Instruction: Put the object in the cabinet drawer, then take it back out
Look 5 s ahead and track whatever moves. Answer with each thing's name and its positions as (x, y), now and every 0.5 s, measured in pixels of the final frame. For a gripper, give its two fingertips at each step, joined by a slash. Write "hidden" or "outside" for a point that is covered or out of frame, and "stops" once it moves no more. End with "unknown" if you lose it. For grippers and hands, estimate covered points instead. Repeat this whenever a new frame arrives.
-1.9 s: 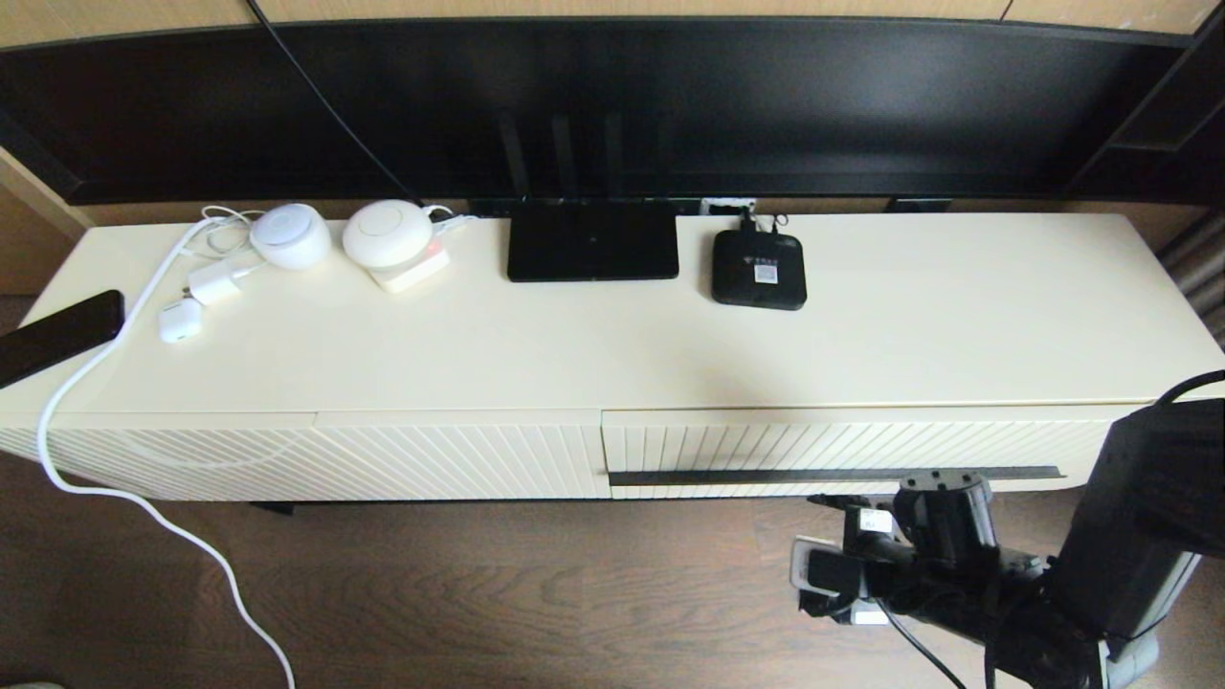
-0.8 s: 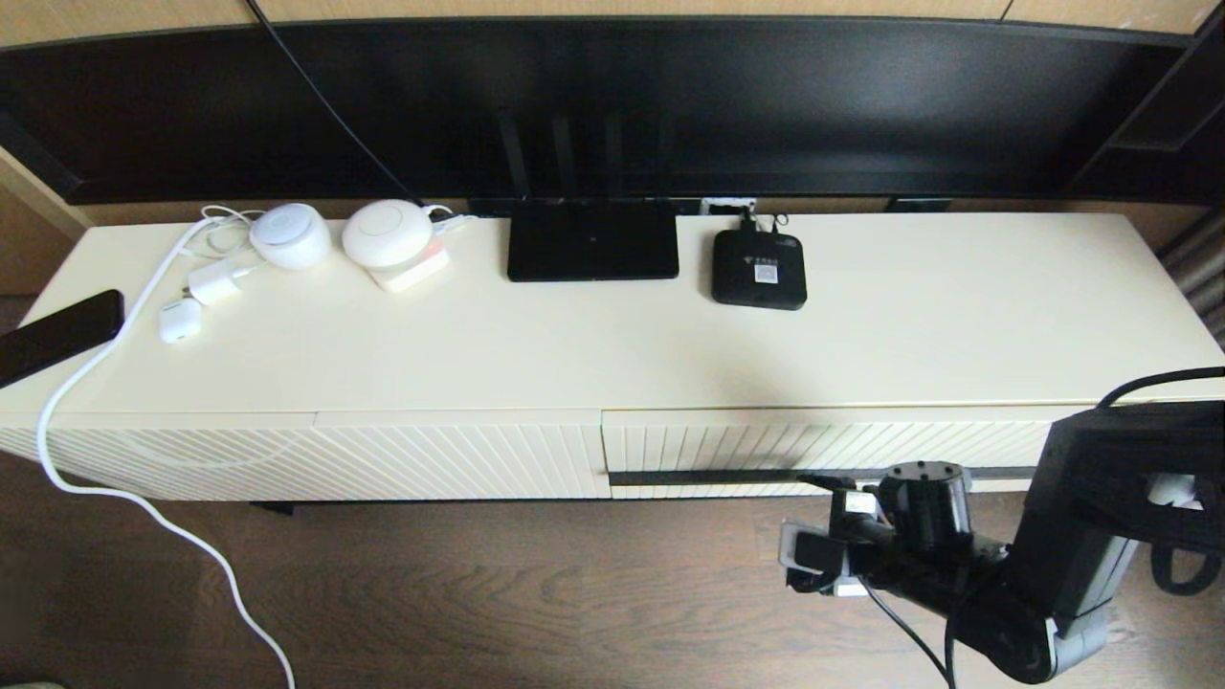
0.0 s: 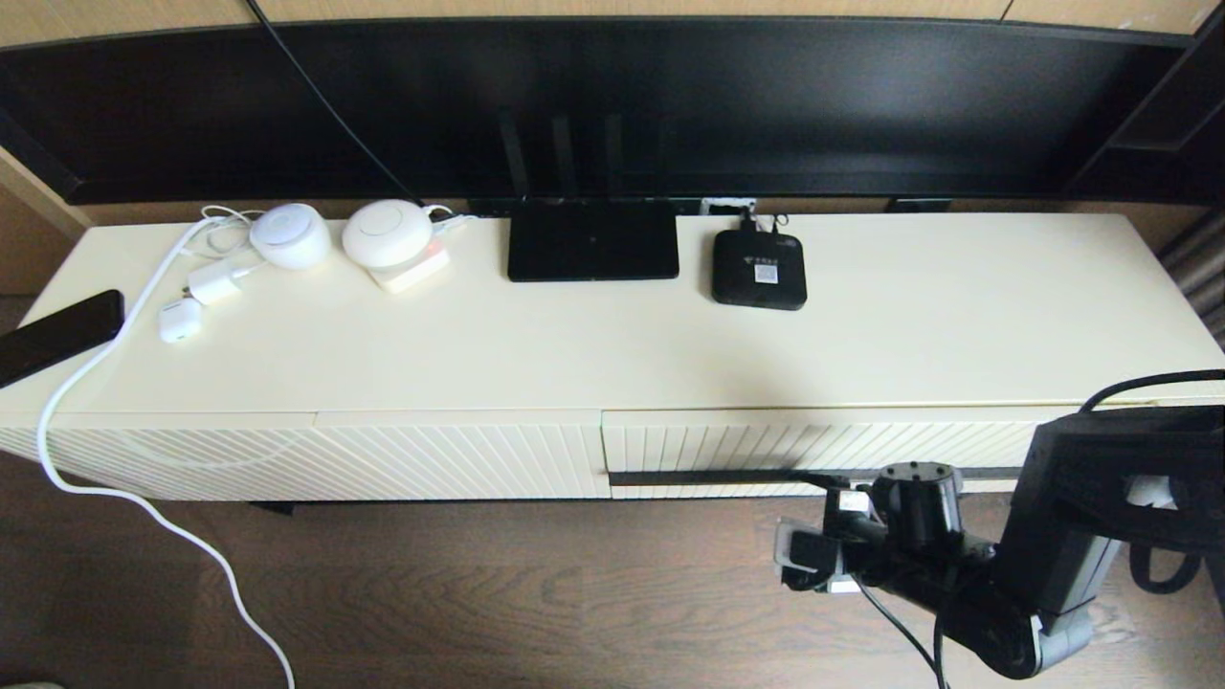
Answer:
cream drawer with black handle: (865, 448) (871, 464) (877, 479) (877, 480) (877, 480) (877, 480) (877, 480) (877, 480) (877, 480) (880, 493) (885, 514)
black organizer box with sachets: hidden hidden (861, 427) (861, 428) (861, 429) (861, 429) (861, 429) (861, 429) (861, 429) (867, 445) (875, 471)
robot's right gripper: (790, 574)/(797, 491) (811, 619)/(813, 529) (838, 666)/(833, 562) (876, 675)/(871, 575) (937, 616)/(938, 614) (1016, 568)/(1018, 566) (939, 490)/(941, 490) (894, 463)/(896, 463) (895, 464)/(897, 464) (913, 517)/(915, 517) (940, 590)/(942, 590)

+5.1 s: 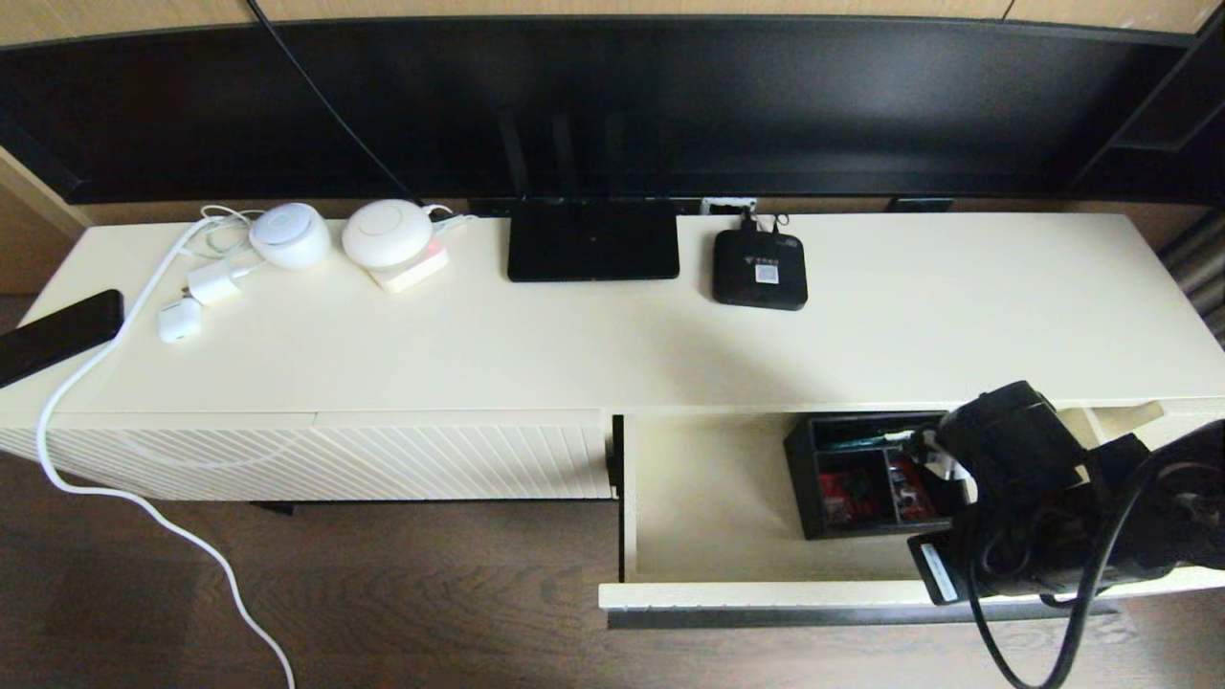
cream drawer with black handle: (886, 517) (892, 540) stops
black organizer box with sachets: (877, 475) (886, 507) stops
robot's right gripper: (943, 600)/(945, 599) (969, 666)/(971, 665) (963, 605)/(965, 605) (958, 564)/(990, 559) (904, 564)/(983, 555) (858, 546)/(948, 536) (858, 547)/(952, 540) (853, 546)/(947, 539) (856, 547)/(936, 543) (890, 548)/(893, 548) (893, 551)/(896, 551)

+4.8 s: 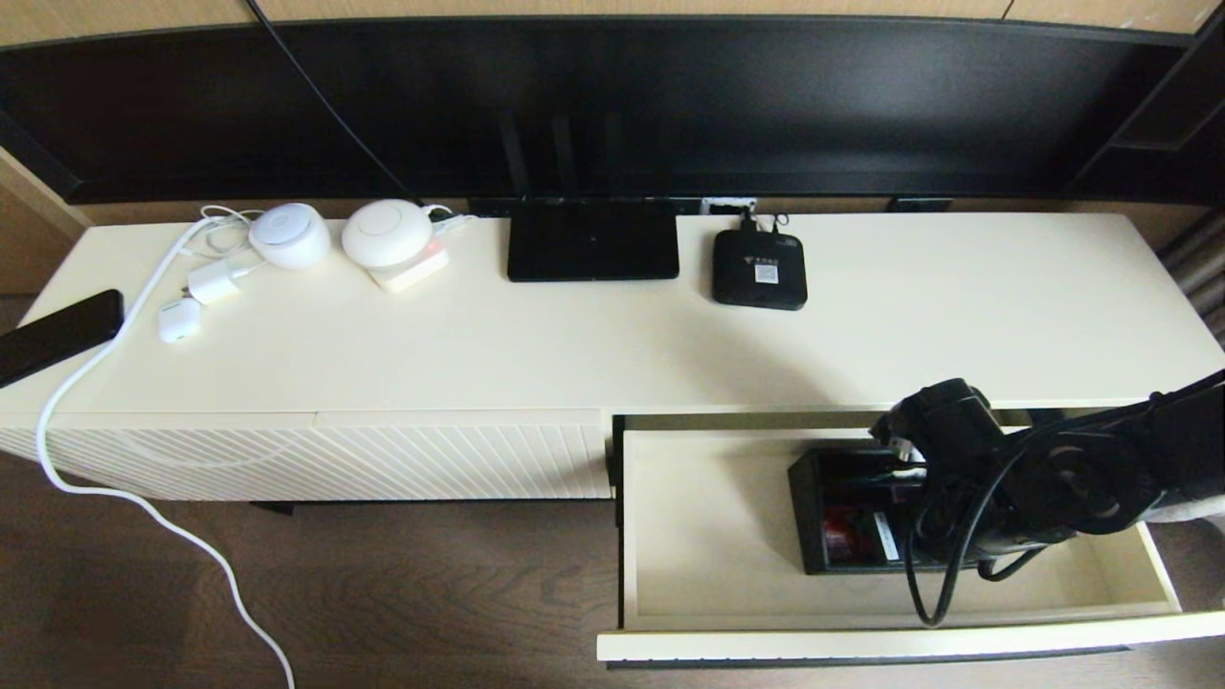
black organizer box with sachets: (882, 509) (891, 498) (911, 498) (940, 507) (967, 438) (993, 363) (965, 316) (944, 304) (937, 301) stops
robot's right gripper: (890, 551)/(893, 551) (899, 539)/(903, 539) (925, 540)/(929, 540) (957, 551)/(961, 551) (999, 499)/(1004, 499) (1004, 409)/(1008, 409) (961, 348)/(966, 348) (940, 342)/(944, 342) (935, 334)/(939, 335) (938, 324)/(942, 323) (942, 325)/(946, 325)

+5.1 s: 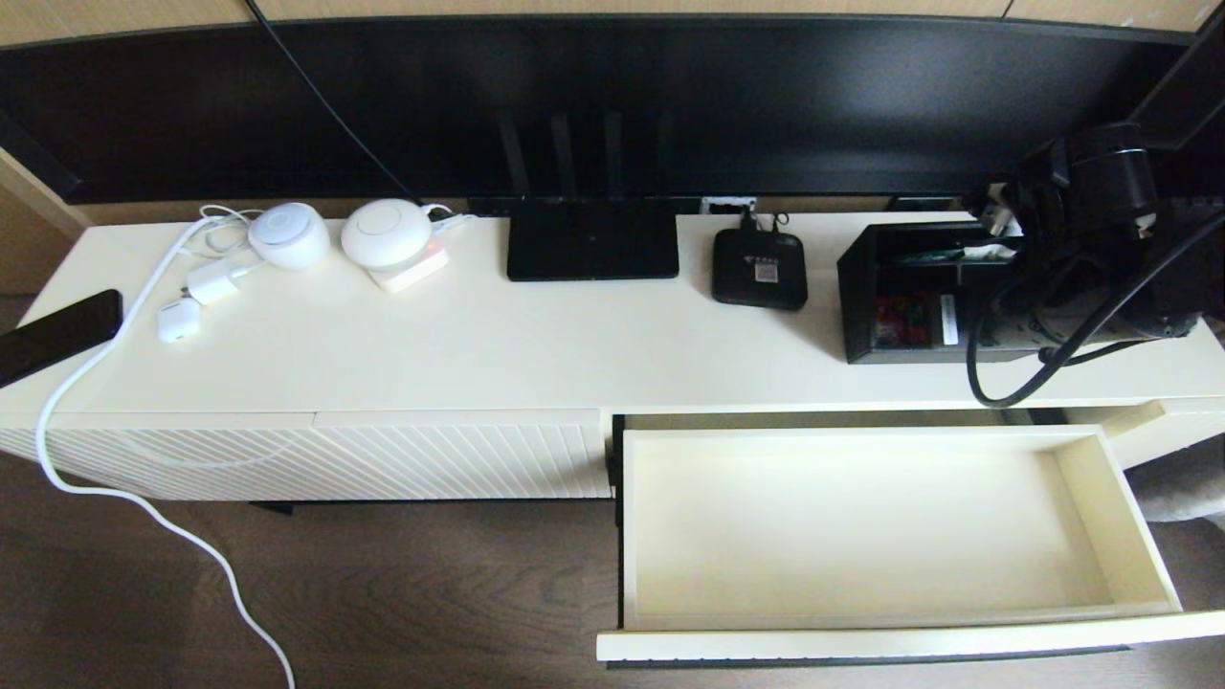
cream drawer with black handle: (892, 540) (892, 540) (892, 540) (892, 540) (892, 540) (892, 540) (892, 540) (892, 540) (887, 520) (882, 493) (876, 475)
robot's right gripper: (942, 325)/(946, 325) (944, 321)/(948, 321) (918, 315)/(979, 314) (963, 312)/(1068, 299) (1008, 535)/(1056, 492) outside outside outside (880, 636)/(881, 634) (849, 572)/(851, 571) (838, 527)/(839, 526)

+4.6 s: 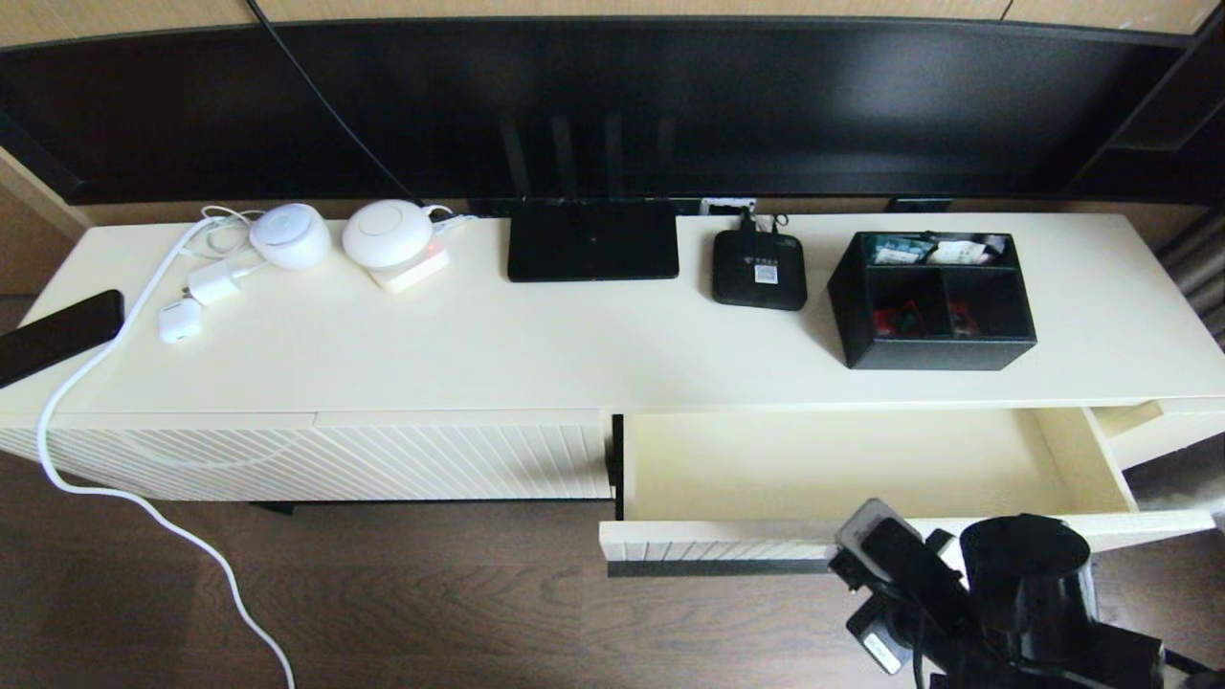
cream drawer with black handle: (881, 488) (875, 472) (870, 457) (868, 452) stops
robot's right gripper: (844, 555)/(845, 553) (835, 516)/(837, 515) (824, 469)/(825, 468) (818, 442)/(820, 441) (827, 441)/(828, 440) (905, 452)/(907, 451) (1107, 527)/(1109, 526) outside stops

